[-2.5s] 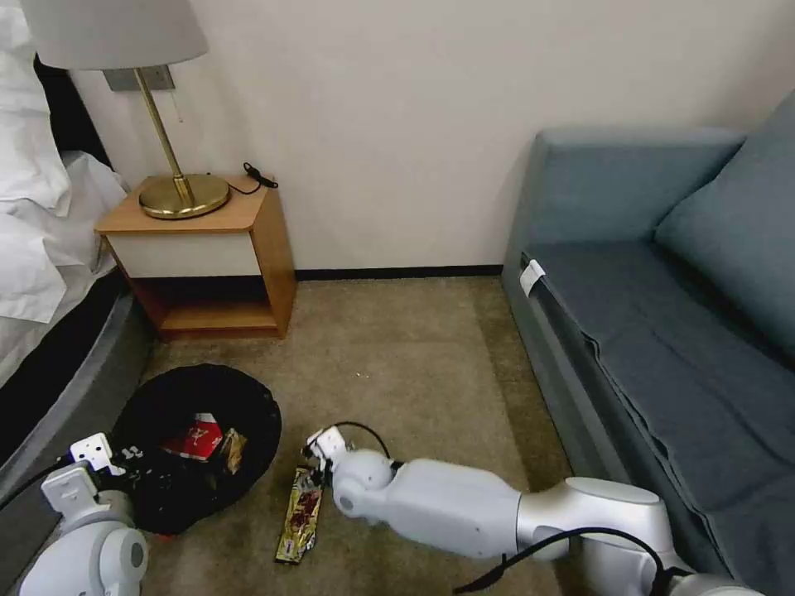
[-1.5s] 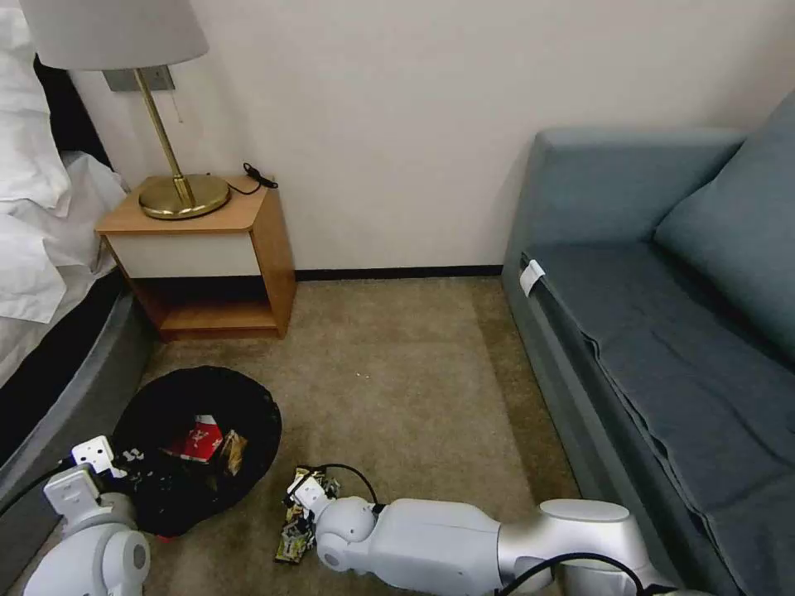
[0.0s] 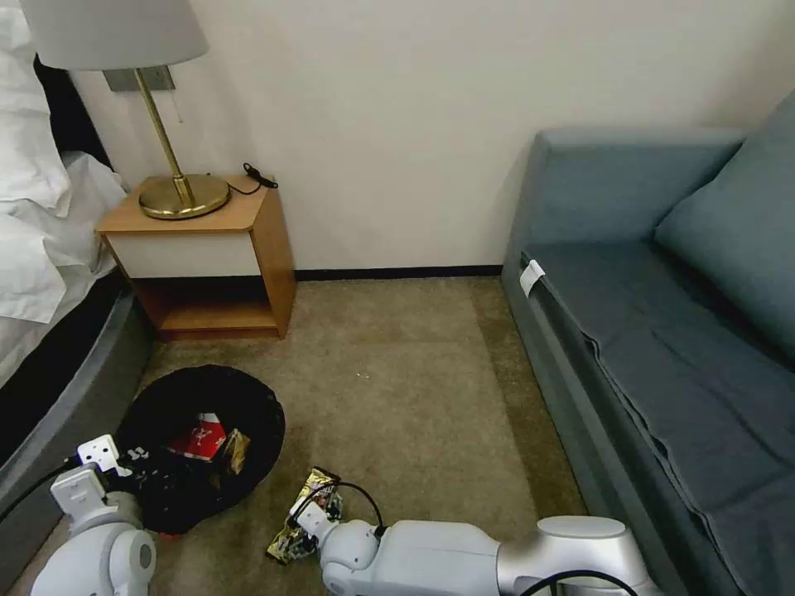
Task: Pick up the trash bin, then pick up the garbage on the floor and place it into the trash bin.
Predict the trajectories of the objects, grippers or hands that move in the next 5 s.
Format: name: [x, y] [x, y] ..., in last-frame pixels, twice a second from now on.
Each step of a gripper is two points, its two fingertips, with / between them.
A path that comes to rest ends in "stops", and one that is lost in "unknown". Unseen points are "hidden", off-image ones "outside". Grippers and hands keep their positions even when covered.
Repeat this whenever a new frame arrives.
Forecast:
long gold snack wrapper: [303, 515] [303, 515] [303, 515] [303, 514] [302, 507] [301, 501] [301, 487] [306, 477] [313, 469] [317, 451] [333, 441]
robot's right gripper: [327, 499]/[295, 539] [337, 496]/[304, 533] [338, 505]/[305, 543] [332, 510]/[297, 547] [327, 508]/[292, 545] [322, 506]/[295, 535] [316, 504]/[302, 520] [314, 508]/[313, 509] [321, 501]/[321, 502] [332, 462]/[331, 462] [344, 433]/[344, 433]

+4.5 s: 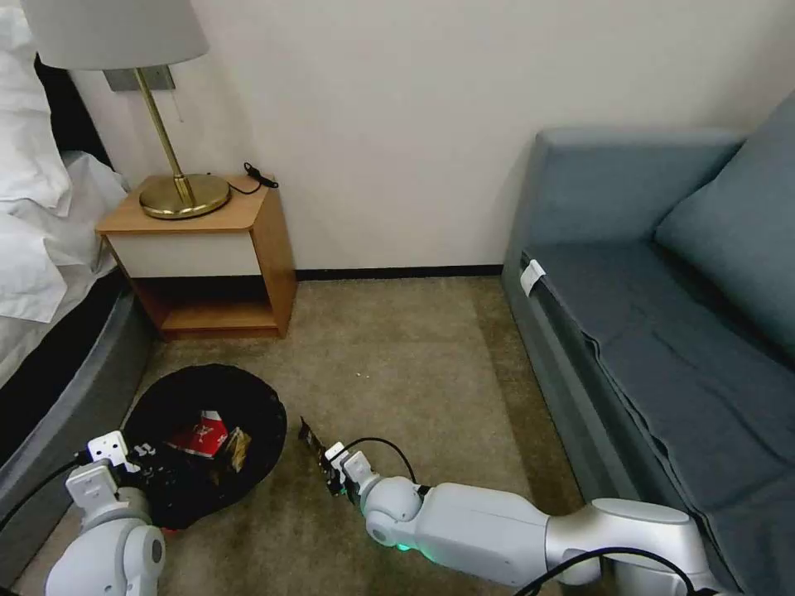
trash bin with black liner: [202, 447] [201, 443] [201, 441] [203, 443] [208, 444] [212, 444] [219, 439] [229, 447] [232, 457] stops
long gold snack wrapper: [317, 451] [333, 441] [358, 413] [379, 372] [331, 325] [241, 361] [231, 432] [239, 469] [245, 477] stops
robot's left gripper: [135, 441]/[137, 440] [135, 438]/[137, 437] [135, 436]/[136, 435] [138, 437]/[139, 436] [143, 439]/[145, 438] [146, 438]/[148, 437] [149, 436]/[150, 435] [172, 450]/[173, 449] [173, 471]/[183, 463] [143, 403]/[189, 393] [138, 379]/[202, 374]
robot's right gripper: [332, 462]/[331, 462] [344, 433]/[344, 433] [370, 401]/[370, 401] [395, 364]/[395, 364] [354, 302]/[354, 302] [250, 346]/[250, 346] [231, 380]/[231, 380] [275, 334]/[251, 350] [298, 329]/[247, 361] [325, 321]/[273, 349] [452, 237]/[395, 248]

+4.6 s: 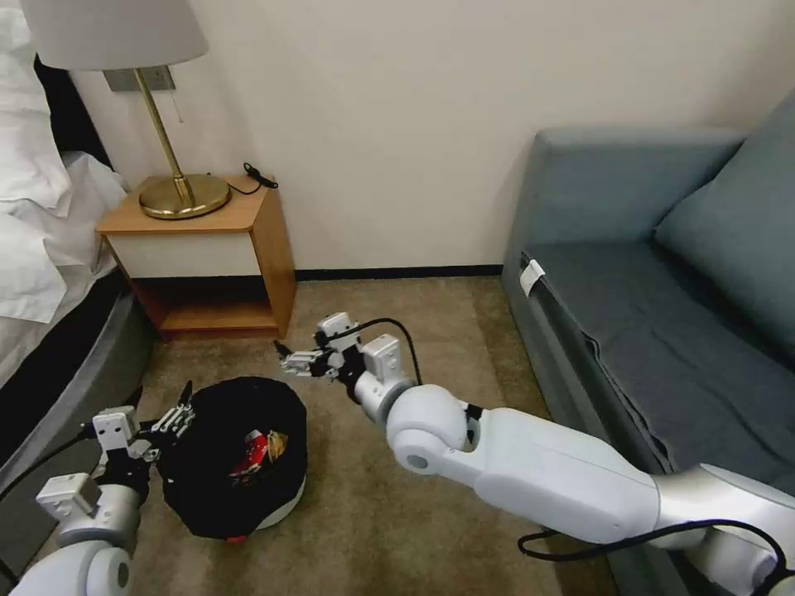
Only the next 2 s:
robot's left gripper: [140, 397]/[192, 388] [140, 376]/[205, 372] [149, 370]/[215, 365] [160, 371]/[226, 367] [161, 372]/[227, 367]
robot's right gripper: [330, 319]/[278, 345] [485, 223]/[426, 233] [571, 279]/[504, 276] [592, 310]/[522, 302] [587, 319]/[517, 312]

